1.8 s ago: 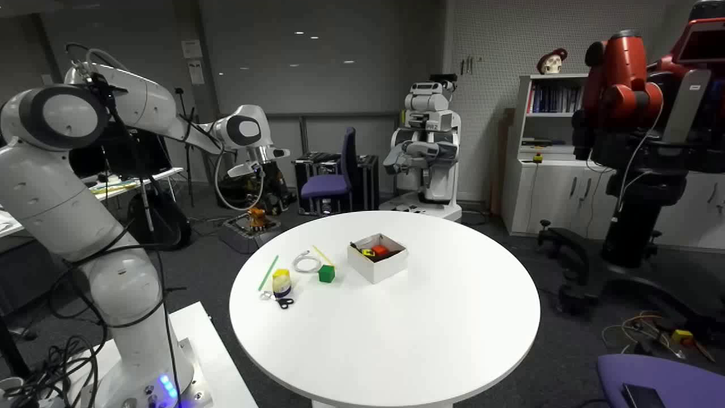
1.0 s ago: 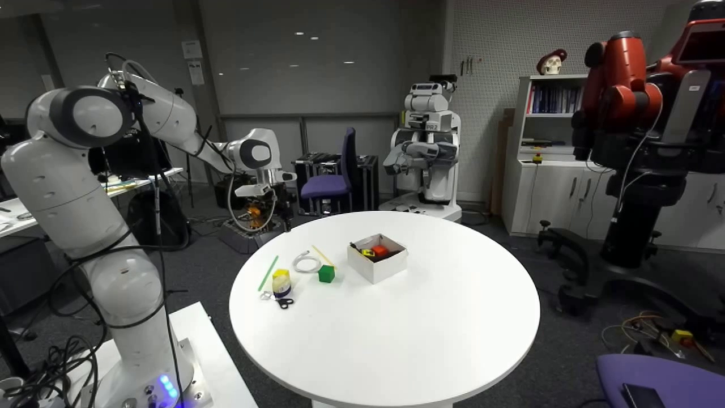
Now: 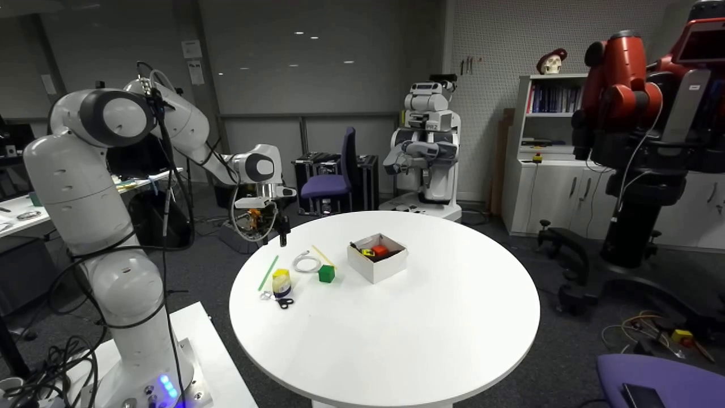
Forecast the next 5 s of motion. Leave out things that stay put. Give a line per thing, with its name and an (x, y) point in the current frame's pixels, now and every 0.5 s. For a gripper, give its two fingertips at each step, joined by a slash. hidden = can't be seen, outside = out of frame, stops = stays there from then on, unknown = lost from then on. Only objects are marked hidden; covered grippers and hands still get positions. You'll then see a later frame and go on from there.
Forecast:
small cream jar with dark blue band: (282, 288) (282, 288) (282, 288) (282, 288) (282, 288) (283, 287) (286, 279) (293, 262) (310, 240) (344, 239) (363, 243)
gripper: (284, 246)/(267, 245) (291, 254)/(273, 252) (292, 268)/(275, 262) (290, 278)/(273, 271) (291, 282)/(274, 276) (291, 285)/(281, 281) (292, 281)/(284, 278) (301, 259)/(297, 254) (315, 243)/(311, 237) (350, 239)/(348, 234) (364, 242)/(363, 237)

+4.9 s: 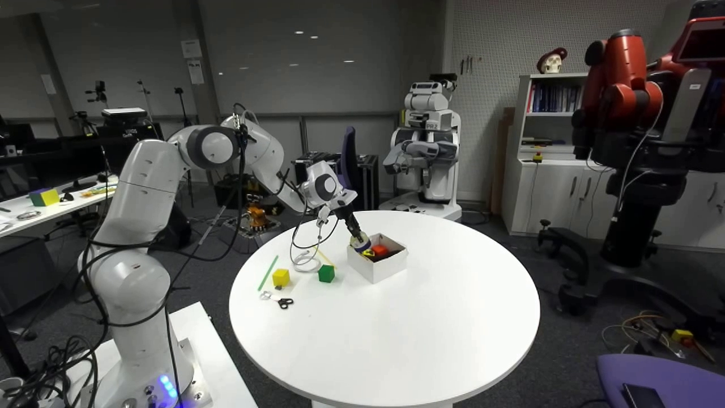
small cream jar with dark blue band: (360, 243) (381, 244) stops
green cube: (326, 273) (326, 273) (326, 273) (326, 273) (326, 273) (326, 273) (326, 274) (325, 276) (337, 261) (351, 246) (359, 246)
gripper: (363, 242)/(363, 237) (364, 241)/(363, 232) (338, 259)/(337, 250) (313, 270)/(311, 261) (314, 271)/(315, 260) (320, 274)/(324, 262) (321, 280)/(327, 267) (322, 282)/(326, 274) (333, 271)/(336, 264) (351, 247)/(351, 240) (360, 236)/(360, 230)

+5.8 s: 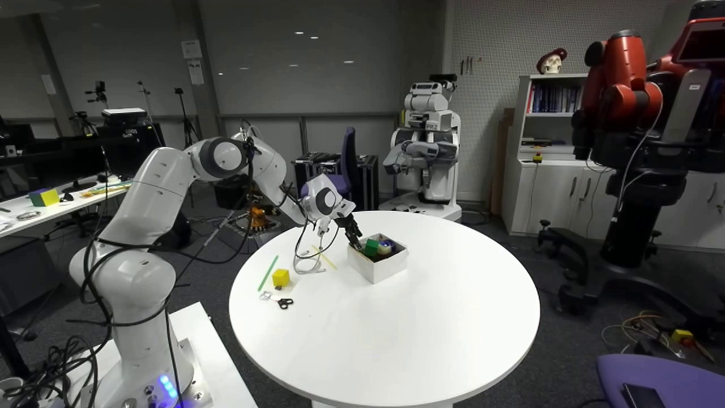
gripper: (362, 247)/(361, 236) (333, 254)/(333, 243) (313, 262)/(314, 251) (305, 266)/(308, 255) (304, 266)/(307, 255) (309, 262)/(311, 250) (317, 256)/(318, 244) (322, 258)/(322, 246) (323, 262)/(323, 250) (323, 263)/(324, 251) (325, 261)/(325, 255)

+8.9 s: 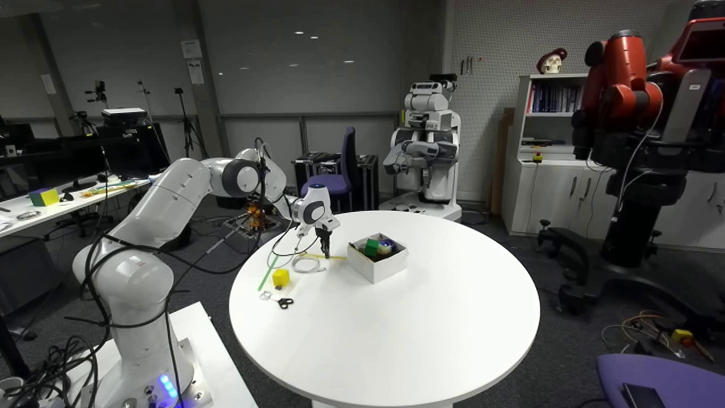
yellow straw: (323, 257) (327, 245) (331, 233) (347, 227) (369, 224) (372, 229) (374, 233) (376, 234) (380, 234) (386, 230) (393, 234)
gripper: (328, 258)/(328, 256) (329, 254)/(329, 254) (335, 234)/(335, 234) (355, 222)/(355, 221) (376, 223)/(376, 223) (381, 223)/(381, 223) (379, 230)/(379, 230) (380, 233)/(380, 233) (385, 231)/(385, 231) (390, 228)/(390, 228) (399, 230)/(399, 230)

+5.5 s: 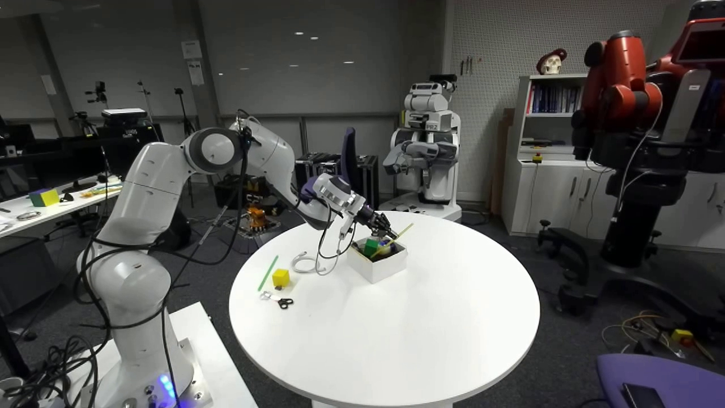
yellow straw: (392, 240) (384, 240) (378, 243) (379, 256) stops
gripper: (397, 237)/(397, 237) (387, 239)/(387, 238) (382, 241)/(382, 240) (379, 245)/(381, 238) (372, 247)/(376, 235) (347, 248)/(349, 237) (318, 257)/(318, 246) (304, 263)/(303, 253) (306, 272)/(304, 261) (307, 279)/(304, 267) (305, 280)/(304, 271)

